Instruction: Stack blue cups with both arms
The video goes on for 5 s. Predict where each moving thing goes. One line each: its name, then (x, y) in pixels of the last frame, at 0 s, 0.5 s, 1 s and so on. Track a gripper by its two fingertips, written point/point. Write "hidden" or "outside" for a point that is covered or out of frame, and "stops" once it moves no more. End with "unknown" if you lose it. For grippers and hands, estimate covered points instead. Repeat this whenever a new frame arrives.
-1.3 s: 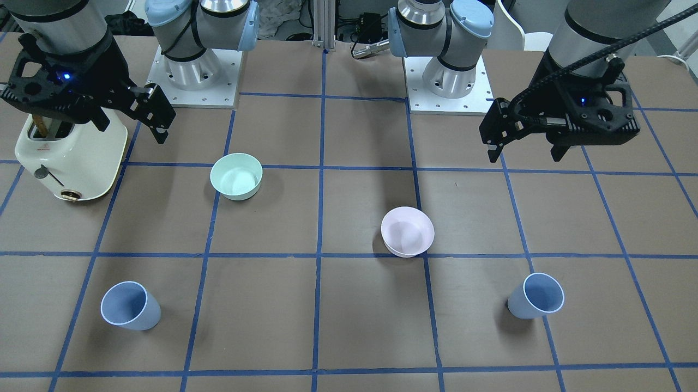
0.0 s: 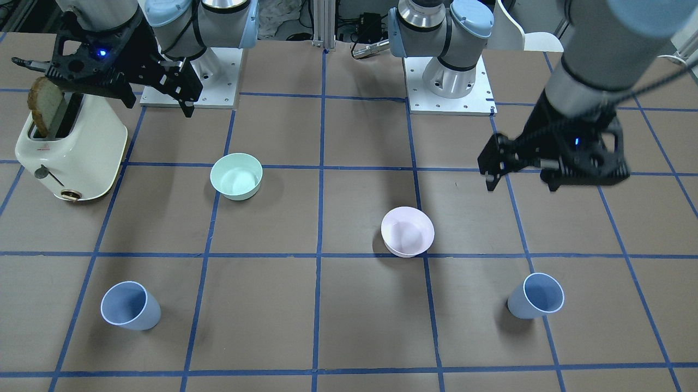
blue cup: (536, 295) (533, 298) (530, 301) (477, 290) (408, 275) (339, 259) (323, 255) (317, 254) stops
blue cup: (131, 306) (131, 306) (131, 306) (131, 306) (131, 306) (131, 306) (131, 306) (129, 304) (125, 301) (121, 298) (189, 272)
robot's left gripper: (546, 189)/(490, 189) (534, 279)/(486, 279) (537, 292)/(500, 294) (513, 296)/(511, 296) (424, 289)/(422, 289) (321, 255)/(319, 255) (309, 249)/(302, 249) (355, 236)/(312, 232) (422, 163)/(371, 159) (461, 132)/(410, 129) (476, 137)/(425, 135)
robot's right gripper: (189, 114)/(135, 105) (189, 115)/(135, 106) (185, 118)/(131, 110) (177, 130)/(123, 121) (107, 175)/(52, 164) (96, 254)/(41, 243) (115, 288)/(64, 283) (132, 294)/(85, 290) (130, 295)/(109, 293) (107, 297)/(105, 297) (162, 266)/(159, 266)

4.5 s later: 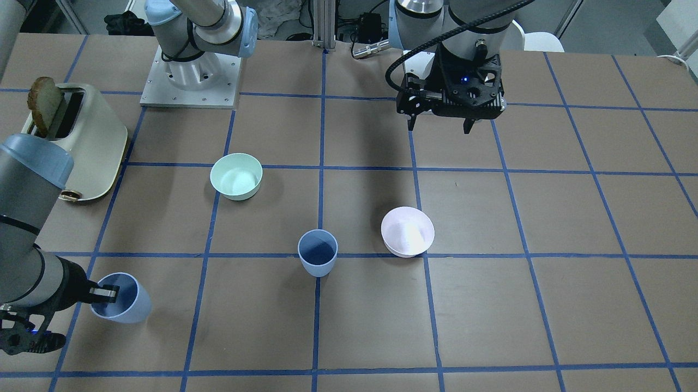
blue cup: (121, 298) (190, 272) (260, 245) (316, 224) (317, 227) (317, 230) (317, 232) (317, 236) (317, 241) stops
robot's left gripper: (461, 132)/(411, 129) (476, 137)/(425, 135) stops
robot's right gripper: (107, 297)/(105, 296) (163, 266)/(161, 265) (267, 230)/(265, 229) (301, 217)/(299, 217) (302, 222)/(300, 222) (301, 224)/(299, 223) (300, 225)/(298, 224) (302, 229)/(297, 227) (306, 234)/(267, 218) (230, 216)/(181, 200) (186, 174)/(130, 167)

